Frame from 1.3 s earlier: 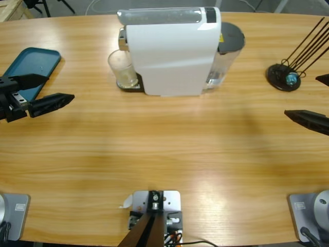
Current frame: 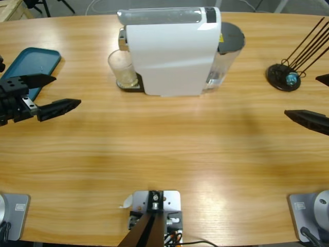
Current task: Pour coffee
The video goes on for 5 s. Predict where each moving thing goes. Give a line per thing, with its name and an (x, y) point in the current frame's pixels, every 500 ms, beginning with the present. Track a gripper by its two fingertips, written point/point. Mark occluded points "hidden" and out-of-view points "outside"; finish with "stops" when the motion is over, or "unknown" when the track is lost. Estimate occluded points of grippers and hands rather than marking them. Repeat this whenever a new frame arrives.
clear glass cup: (123, 69) (123, 69) (123, 69) (123, 69) (123, 69) (124, 69) (121, 71) (79, 67) (24, 63) (16, 71) (10, 78)
robot's left gripper: (45, 83)/(64, 103) (59, 78)/(81, 102) (91, 64)/(111, 85) (104, 62)/(121, 79) (110, 63)/(125, 78) (117, 64)/(126, 74) (118, 65)/(125, 73) (91, 61)/(100, 69) (7, 63)/(21, 63) outside/(7, 74) outside/(21, 78)
robot's right gripper: (301, 116)/outside (301, 116)/outside (301, 115)/outside (301, 114)/outside (299, 115)/(328, 82) (292, 116)/(321, 84) stops

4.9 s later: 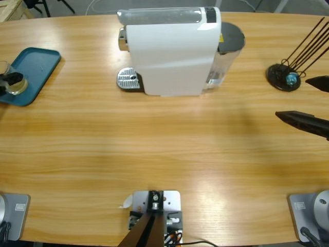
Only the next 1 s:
robot's left gripper: outside/(19, 77) outside (46, 62)/(68, 79)
robot's right gripper: (291, 117)/(319, 85) (291, 117)/(319, 85) (286, 118)/(313, 88)

